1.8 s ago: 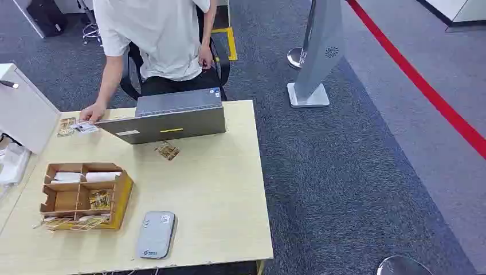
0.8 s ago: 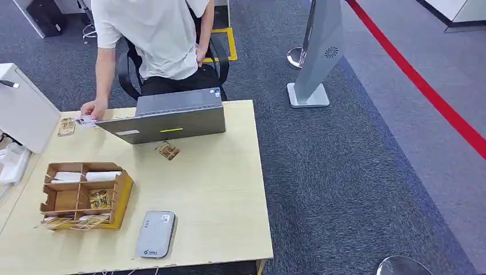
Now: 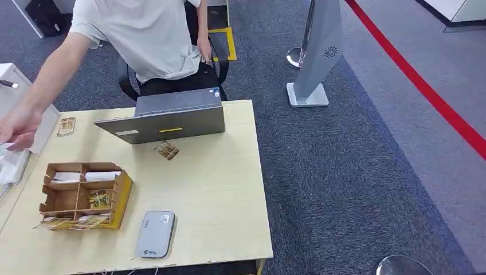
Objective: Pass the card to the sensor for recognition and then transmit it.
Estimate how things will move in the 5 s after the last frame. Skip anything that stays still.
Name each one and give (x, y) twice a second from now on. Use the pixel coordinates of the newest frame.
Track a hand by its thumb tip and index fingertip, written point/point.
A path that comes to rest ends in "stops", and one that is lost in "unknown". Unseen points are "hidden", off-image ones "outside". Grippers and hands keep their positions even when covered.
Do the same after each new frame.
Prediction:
white ID card: (2, 148) hidden hidden (1, 151) (1, 151) (1, 152) (1, 153) hidden hidden (43, 142) (107, 140)
black smartphone: hidden hidden (202, 56) (191, 62) (187, 67) (187, 68) (187, 69) (187, 70) (186, 70) (185, 68) (177, 58)
human hand on the left: (1, 141)/(8, 149) (0, 141)/(3, 149) (0, 142)/(1, 150) (0, 144)/(3, 151) (0, 145)/(5, 152) (0, 146)/(5, 153) (0, 146)/(3, 153) (0, 144)/(0, 153) (0, 138)/(2, 146) (30, 103)/(33, 109) (142, 71)/(138, 77)
human hand on the right: (201, 58)/(207, 63) (203, 50)/(210, 58) (200, 44)/(209, 58) (192, 52)/(193, 66) (190, 57)/(181, 67) (190, 59)/(181, 68) (190, 60)/(181, 69) (190, 61)/(181, 70) (190, 60)/(180, 69) (189, 58)/(179, 68) (181, 54)/(171, 64)
robot hand: outside outside outside outside outside outside outside outside outside (45, 141)/(34, 143) (109, 141)/(99, 139)

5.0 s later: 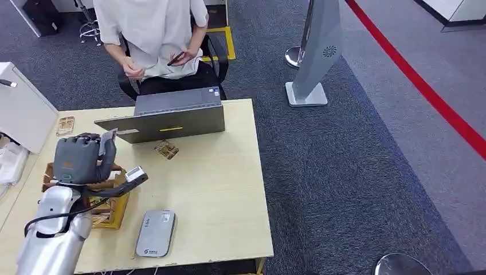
white ID card: (107, 140) (135, 152) (160, 164) (169, 180) (176, 196) (177, 206) (177, 216) (167, 221) (159, 225) (156, 224) (148, 221)
black smartphone: (177, 58) (174, 59) (169, 64) (164, 78) (171, 77) (165, 80) (158, 83) (158, 86) (159, 89) stops
human hand on the left: (142, 71)/(138, 77) (139, 81)/(134, 90) (137, 91)/(129, 101) (134, 99)/(127, 107) (130, 98)/(126, 107) (129, 101)/(123, 108) (127, 103)/(121, 109) (128, 103)/(122, 109) (128, 104)/(122, 109) (125, 106)/(118, 110) (125, 106)/(118, 110)
human hand on the right: (181, 54)/(171, 64) (179, 54)/(165, 62) (176, 57)/(163, 64) (170, 71)/(172, 80) (179, 73)/(177, 81) (172, 75)/(171, 84) (165, 77)/(166, 87) (164, 84)/(166, 90) (164, 89)/(167, 93) (165, 91)/(170, 92) (166, 91)/(172, 92)
robot hand: (109, 141)/(99, 139) (137, 152)/(127, 150) (161, 165)/(153, 161) (171, 179)/(164, 176) (179, 196)/(171, 193) (180, 206)/(173, 204) (181, 216)/(174, 214) (171, 221)/(162, 219) (162, 225)/(153, 223) (159, 224)/(151, 222) (151, 221)/(142, 220)

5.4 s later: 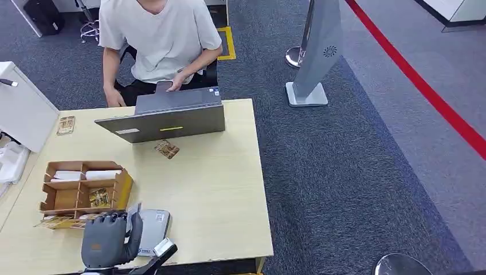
white ID card: (134, 213) (137, 218) (139, 223) (141, 225) (122, 199) (75, 145) (30, 102) (64, 105) (98, 108) (121, 113) (105, 121)
human hand on the left: (125, 106)/(118, 110) (113, 107)/(111, 112) (101, 108)/(104, 114) (93, 112)/(99, 119) (88, 119)/(93, 125) (70, 116)/(73, 116) (40, 103)/(33, 94) (72, 103)/(66, 101) (104, 102)/(99, 108) (127, 104)/(122, 116) (110, 117)/(103, 128)
robot hand: (136, 215)/(125, 215) (139, 219)/(129, 219) (142, 224)/(133, 223) (143, 225)/(135, 224) (124, 199)/(115, 198) (78, 146)/(66, 144) (33, 101)/(22, 100) (25, 112)/(14, 106) (18, 124)/(6, 112) (18, 141)/(7, 124) (45, 181)/(41, 157)

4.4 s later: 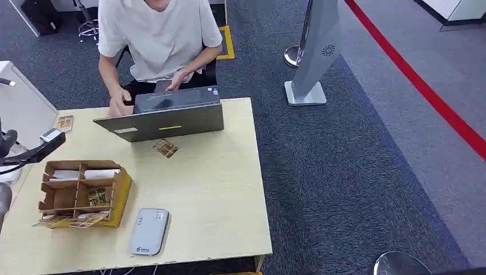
white ID card: (125, 111) (108, 120) (92, 128) (83, 134) (83, 133) (80, 132) (79, 131) (80, 131) (80, 131) (81, 131) (85, 129)
gold patterned card: (90, 222) (90, 222) (90, 222) (91, 221) (92, 218) (93, 217) (94, 214) stops
human hand on the left: (130, 101)/(125, 113) (113, 114)/(107, 125) (97, 128)/(88, 138) (87, 136)/(77, 145) (89, 135)/(78, 144) (86, 132)/(77, 141) stops
robot hand: (12, 133)/(0, 117) (40, 173)/(34, 150) (68, 214)/(69, 183) (84, 240)/(88, 203) (82, 246)/(84, 203) (80, 242)/(78, 200) (81, 238)/(77, 195) (78, 237)/(71, 195) (81, 230)/(77, 188) (87, 227)/(85, 185) (89, 227)/(88, 185)

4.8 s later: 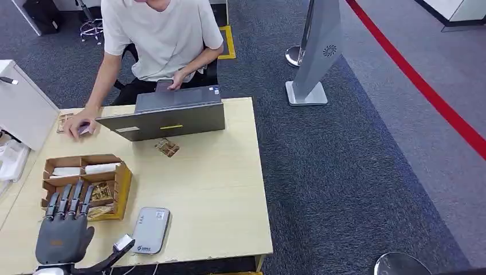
white ID card: (84, 129) (86, 129) (89, 130) (90, 130) (92, 129) stops
human hand on the left: (91, 133)/(78, 140) (80, 131)/(70, 139) (70, 129)/(62, 137) (74, 127)/(73, 133) (81, 125)/(84, 129) (84, 125)/(83, 130) (97, 127)/(89, 135) (99, 128)/(91, 136) stops
robot hand: (91, 228)/(91, 186) (87, 226)/(84, 185) (82, 225)/(78, 183) (80, 225)/(74, 183) (78, 226)/(71, 183) (77, 225)/(70, 183) (79, 224)/(72, 183) (88, 221)/(81, 179) (93, 219)/(86, 178) (94, 215)/(88, 188) (94, 211)/(90, 197)

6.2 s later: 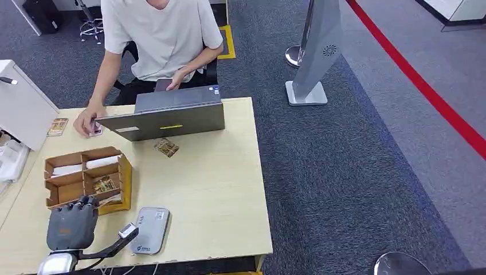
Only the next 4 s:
yellow cardboard divider box: (88, 183) (89, 181) (91, 174) (91, 174) (91, 174) (91, 174) (91, 174) (82, 190) (80, 191)
gold patterned card: (102, 203) (91, 183) (70, 111) (47, 87) hidden hidden hidden hidden (71, 155)
human hand on the left: (99, 125)/(92, 134) (96, 123)/(86, 128) (77, 109)/(62, 104) (53, 89)/(42, 81) (48, 103)/(39, 103) (50, 131)/(42, 142) (87, 137)/(74, 149) (85, 153)/(64, 166) (77, 156)/(55, 159)
robot hand: (96, 208)/(94, 201) (85, 187)/(85, 179) (66, 117)/(65, 108) (45, 92)/(42, 81) (35, 91)/(27, 64) (28, 94)/(12, 41) (27, 103)/(14, 51) outside outside

